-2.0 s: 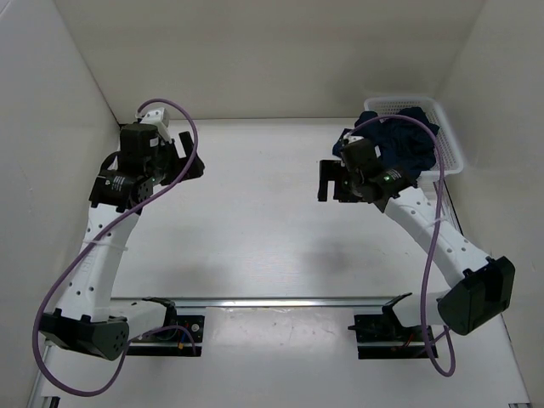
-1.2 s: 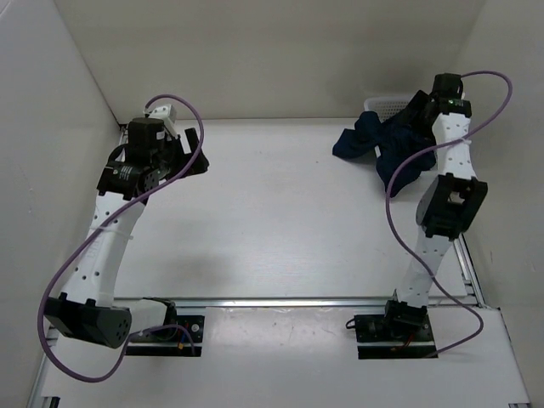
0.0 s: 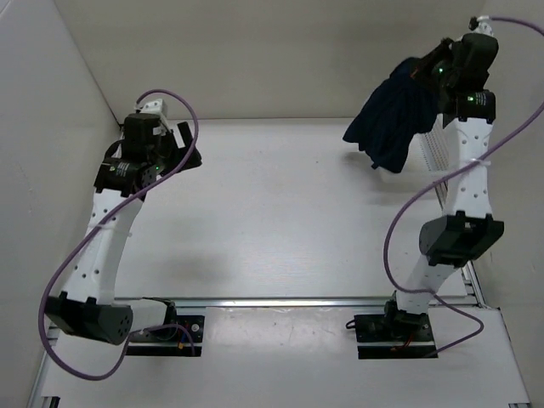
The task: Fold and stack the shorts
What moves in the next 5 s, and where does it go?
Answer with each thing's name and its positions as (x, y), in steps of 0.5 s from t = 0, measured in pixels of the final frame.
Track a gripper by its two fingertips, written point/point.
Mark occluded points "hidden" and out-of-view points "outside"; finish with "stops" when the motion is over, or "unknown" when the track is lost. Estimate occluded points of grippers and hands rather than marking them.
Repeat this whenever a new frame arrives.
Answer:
navy blue shorts: (396, 116) (320, 169) (266, 219) (267, 218) (268, 202) (270, 162) (274, 200) (274, 200) (273, 195) (276, 173) (279, 178)
robot's left gripper: (169, 163)/(198, 155) (162, 158)/(191, 148) (217, 239)/(243, 234) (229, 244)/(229, 244) (213, 172)/(213, 172) (209, 175)/(224, 172) (212, 206)/(216, 204) (188, 222)/(208, 208) (200, 214)/(200, 214) (183, 158)/(183, 158) (182, 229)/(194, 218)
robot's right gripper: (410, 65)/(410, 65) (305, 130)/(328, 134) (330, 181)/(351, 187) (291, 186)/(312, 188) (291, 167)/(291, 167) (330, 157)/(333, 157) (345, 200)/(349, 201) (297, 174)/(315, 176) (300, 172)/(300, 172) (322, 120)/(322, 120) (354, 229)/(376, 233)

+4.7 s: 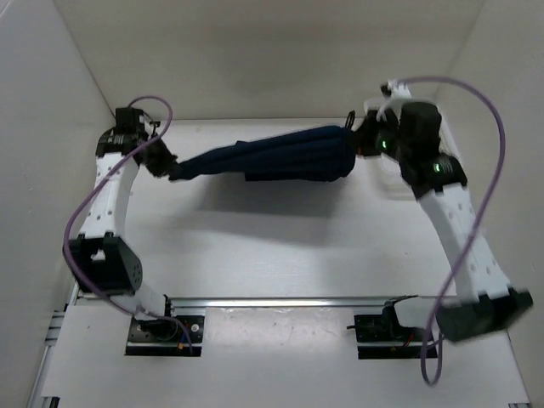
navy blue shorts: (280, 156) (278, 190) (277, 211) (277, 211) (277, 204) (278, 177) (281, 195) (281, 204) (279, 163) (272, 164) (283, 222)
robot's left gripper: (181, 168)/(181, 168) (185, 226)/(191, 221) (181, 236)/(196, 223) (189, 236)/(191, 234) (189, 234)/(189, 234) (181, 162)/(181, 162) (194, 236)/(194, 236) (193, 226)/(193, 226) (191, 162)/(191, 162) (177, 171)/(177, 171) (169, 225)/(186, 208)
robot's right gripper: (347, 138)/(347, 138) (366, 234)/(367, 234) (333, 238)/(344, 248) (325, 244)/(337, 257) (336, 256)/(336, 256) (351, 164)/(351, 164) (352, 249)/(366, 263) (335, 245)/(344, 258) (354, 158)/(354, 159) (361, 175)/(362, 175) (358, 234)/(379, 247)

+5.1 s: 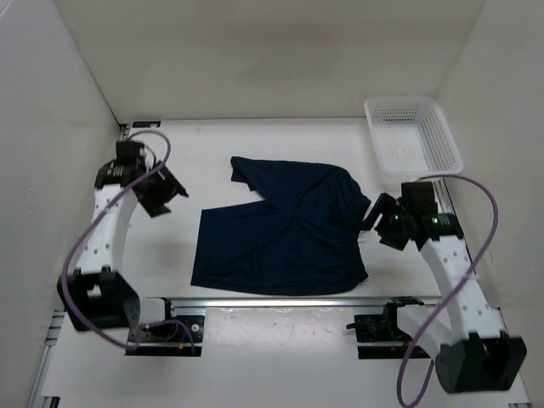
navy blue shorts: (285, 233) (285, 233) (285, 233) (285, 231) (286, 229) (286, 229) (286, 229) (274, 222) (267, 221) stops
robot's left gripper: (171, 210)/(187, 195) (220, 183)/(236, 176) (231, 186)/(240, 182) (219, 181)/(219, 181) (195, 159)/(196, 158) (230, 185)/(245, 179) (238, 177)/(238, 177) (202, 146)/(202, 146) (196, 173)/(196, 173) (181, 165)/(203, 154) (212, 181)/(233, 175)
robot's right gripper: (360, 227)/(379, 239) (359, 200)/(375, 210) (357, 203)/(363, 206) (349, 193)/(349, 193) (347, 177)/(347, 177) (349, 183)/(349, 183) (352, 187)/(352, 187) (353, 188)/(353, 188) (352, 189)/(352, 189) (346, 191)/(360, 195) (346, 192)/(364, 197)

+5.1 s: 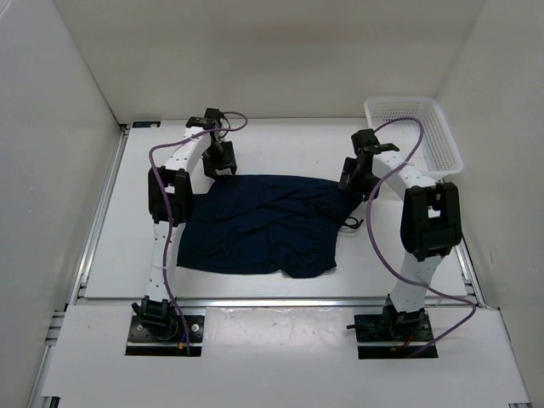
navy blue shorts: (266, 224) (266, 220) (270, 200) (270, 201) (269, 202) (270, 202) (271, 198) (280, 205) (274, 198) (285, 185) (287, 184)
robot's left gripper: (219, 180)/(233, 176) (222, 166)/(222, 166) (215, 119)/(220, 116) (187, 139)/(207, 126) (177, 238)/(198, 221) (182, 265)/(200, 248) (188, 237)/(188, 237) (181, 244)/(181, 244) (192, 165)/(192, 165) (220, 140)/(228, 134) (201, 171)/(223, 160)
robot's right gripper: (344, 194)/(364, 199) (355, 192)/(355, 192) (344, 168)/(351, 170) (342, 164)/(360, 169) (335, 225)/(355, 235) (328, 235)/(343, 244) (340, 235)/(340, 235) (355, 257)/(356, 257) (362, 226)/(362, 227) (361, 181)/(375, 190) (357, 198)/(379, 212)

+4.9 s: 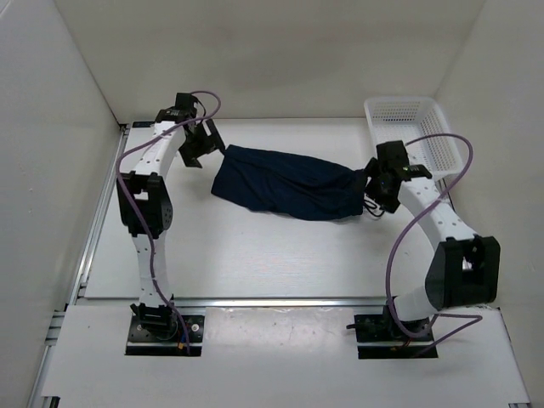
navy blue shorts: (287, 184) (287, 184) (284, 186) (274, 193) (267, 233) (266, 236) (266, 236) (264, 233) (261, 226) stops
robot's left gripper: (203, 166)/(224, 155) (204, 192)/(225, 183) (230, 179)/(230, 179) (201, 184)/(201, 184) (183, 232)/(191, 226) (174, 209)/(193, 199) (185, 218)/(199, 212) (187, 207)/(187, 207) (180, 185)/(181, 184) (161, 184)/(184, 171) (169, 190)/(193, 176)
robot's right gripper: (358, 192)/(380, 206) (343, 204)/(363, 220) (351, 204)/(351, 204) (348, 202)/(350, 203) (336, 245)/(354, 256) (350, 231)/(365, 238) (335, 212)/(354, 219) (345, 208)/(345, 208) (343, 190)/(344, 190) (336, 183)/(360, 190) (327, 216)/(348, 221)

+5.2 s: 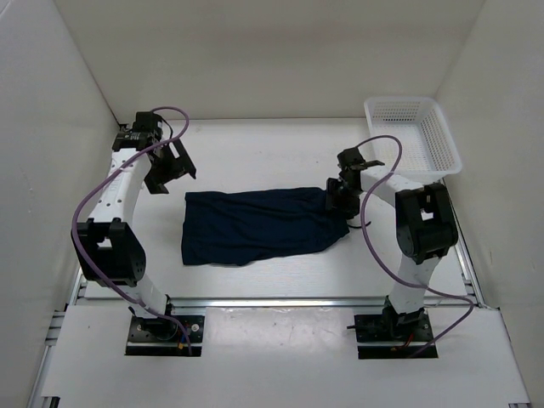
navy blue shorts: (262, 225) (271, 223) (281, 219) (269, 217) (253, 219) (250, 219) (250, 219) (248, 219) (241, 218) (231, 218) (231, 218)
robot's left gripper: (169, 191)/(194, 177) (176, 198)/(190, 190) (195, 223)/(195, 223) (207, 227)/(207, 227) (207, 227)/(207, 227) (190, 218)/(191, 218) (207, 193)/(229, 188) (227, 206)/(227, 206) (195, 201)/(213, 196) (176, 192)/(203, 183) (138, 196)/(167, 181)
robot's right gripper: (326, 215)/(341, 218) (340, 216)/(342, 216) (344, 202)/(347, 202) (309, 189)/(312, 189) (257, 193)/(260, 193) (238, 204)/(254, 204) (292, 217)/(300, 218) (305, 211)/(314, 213) (310, 213)/(319, 214) (304, 213)/(332, 216) (374, 200)/(407, 212)

